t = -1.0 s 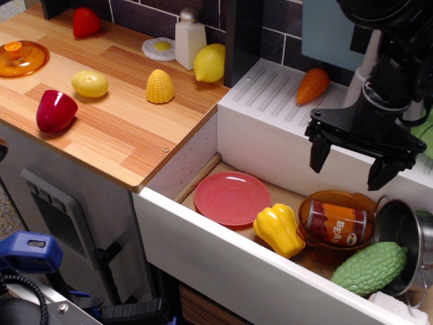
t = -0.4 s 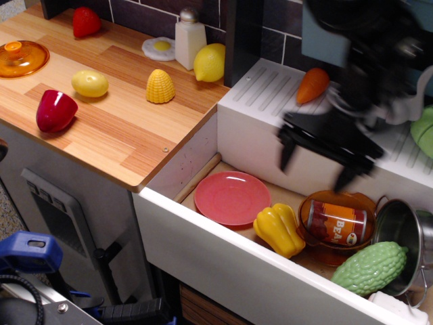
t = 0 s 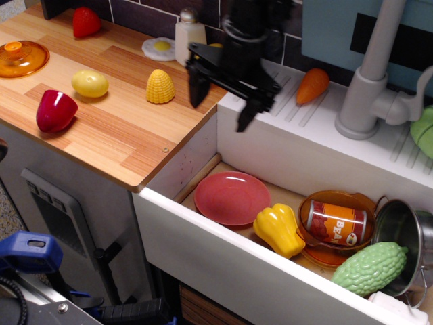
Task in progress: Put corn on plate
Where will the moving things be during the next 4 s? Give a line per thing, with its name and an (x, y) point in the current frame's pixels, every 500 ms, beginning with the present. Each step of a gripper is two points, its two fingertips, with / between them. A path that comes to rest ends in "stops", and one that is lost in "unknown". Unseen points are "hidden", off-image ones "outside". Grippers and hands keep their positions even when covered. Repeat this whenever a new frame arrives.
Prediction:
yellow toy corn: (160, 87) (160, 87) (160, 87) (160, 87) (162, 89) (174, 99) (209, 134) (234, 166) (244, 181)
black robot gripper: (195, 107)/(239, 131) (164, 80)/(203, 105) (147, 64)/(181, 89) (143, 69)/(173, 91) (147, 81)/(173, 99) (161, 94)/(184, 108) (196, 129)/(223, 145) (222, 162)/(247, 176) (231, 177)/(256, 192)

